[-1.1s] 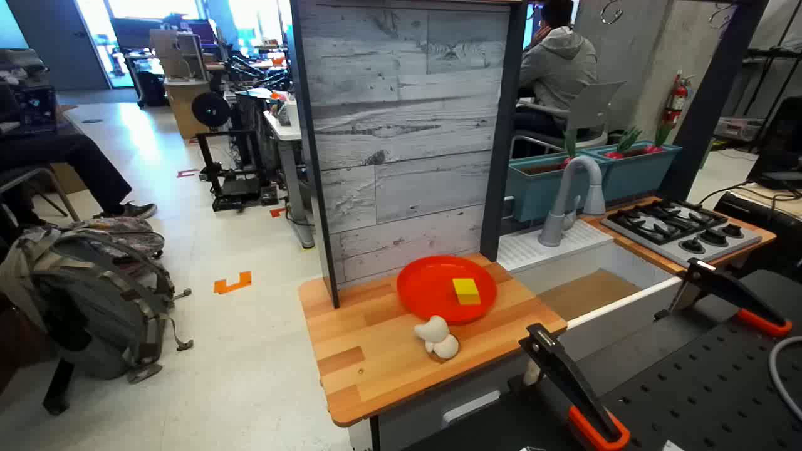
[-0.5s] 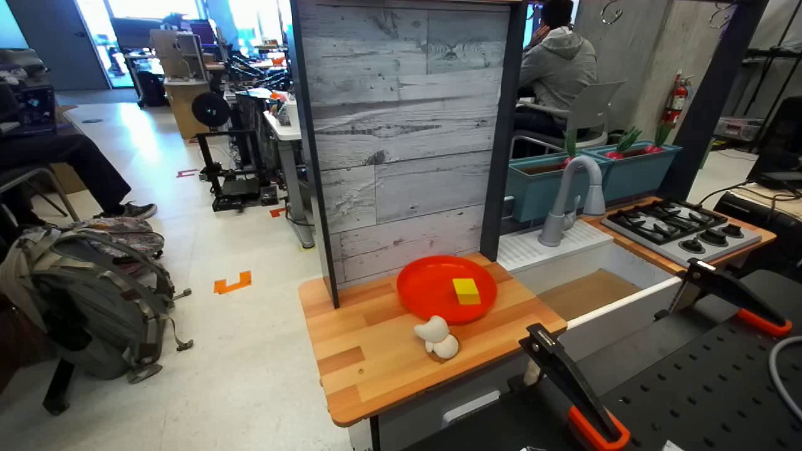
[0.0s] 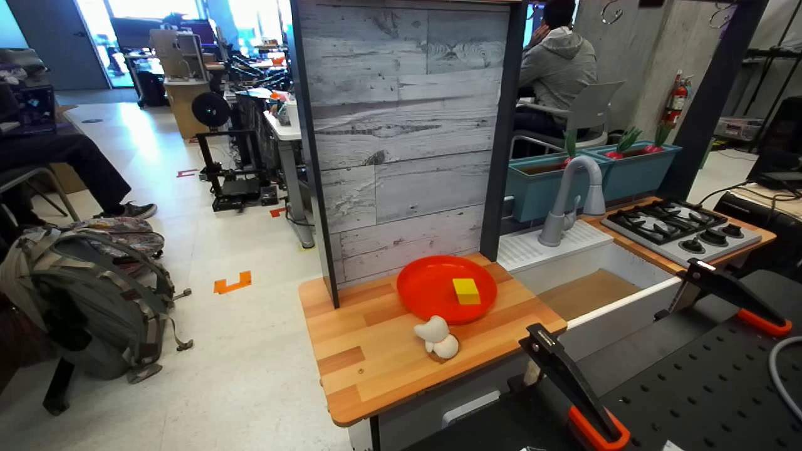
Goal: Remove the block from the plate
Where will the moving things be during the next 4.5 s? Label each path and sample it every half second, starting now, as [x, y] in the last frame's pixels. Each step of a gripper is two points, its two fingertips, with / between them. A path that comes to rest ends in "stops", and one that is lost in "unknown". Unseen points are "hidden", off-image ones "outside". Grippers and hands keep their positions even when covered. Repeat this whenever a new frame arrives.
yellow block: [466, 292] [466, 292] [466, 292] [466, 292] [466, 292] [466, 290] [449, 286] [428, 295] [407, 309] [386, 322]
gripper: [647, 9]/[567, 14] [579, 148]/[514, 155] [545, 236]/[491, 243] [510, 271]/[461, 279] [491, 285]/[452, 293] [476, 286]/[455, 291] [463, 285]/[442, 290] [420, 284]/[398, 291] [399, 304]/[375, 313] [394, 314]/[371, 323]

